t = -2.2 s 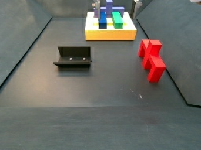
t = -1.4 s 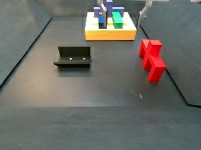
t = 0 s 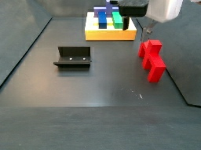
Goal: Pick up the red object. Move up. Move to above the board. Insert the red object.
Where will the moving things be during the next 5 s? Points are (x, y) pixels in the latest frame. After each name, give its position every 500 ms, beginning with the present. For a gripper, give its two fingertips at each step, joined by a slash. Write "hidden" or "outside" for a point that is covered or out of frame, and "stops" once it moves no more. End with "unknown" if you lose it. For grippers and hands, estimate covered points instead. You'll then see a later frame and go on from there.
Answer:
gripper: (125, 29)/(142, 40) (136, 33)/(147, 45) (143, 37)/(152, 50) (147, 38)/(154, 51) (149, 41)/(157, 54) (150, 41)/(157, 54) (150, 42)/(156, 54) (150, 42)/(156, 55) (150, 43)/(156, 56) (151, 45)/(154, 51) (151, 45)/(153, 51)

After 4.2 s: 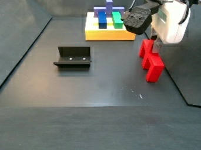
red three-legged block: (151, 59) (151, 59) (151, 58) (153, 52) (163, 28) (173, 3) hidden hidden hidden hidden hidden
gripper: (151, 45)/(155, 53) (151, 45)/(154, 51) (150, 45)/(153, 50) (151, 43)/(154, 49) (155, 29)/(159, 34) outside outside outside outside outside outside

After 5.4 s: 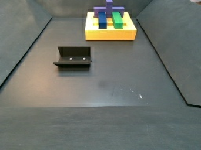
red three-legged block: hidden hidden hidden (110, 3) (110, 6) (110, 7) (110, 7) (110, 7) (111, 8) (111, 10) (111, 13)
gripper: outside outside outside outside outside outside outside outside outside (106, 3)/(114, 3) (106, 6)/(114, 6)

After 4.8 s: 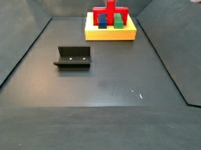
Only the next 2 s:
red three-legged block: (111, 13) (111, 13) (111, 14) (110, 16) (110, 18)
gripper: (106, 6)/(114, 6) (106, 6)/(114, 6) (106, 6)/(114, 6) (106, 7)/(114, 7) (105, 12)/(113, 12)

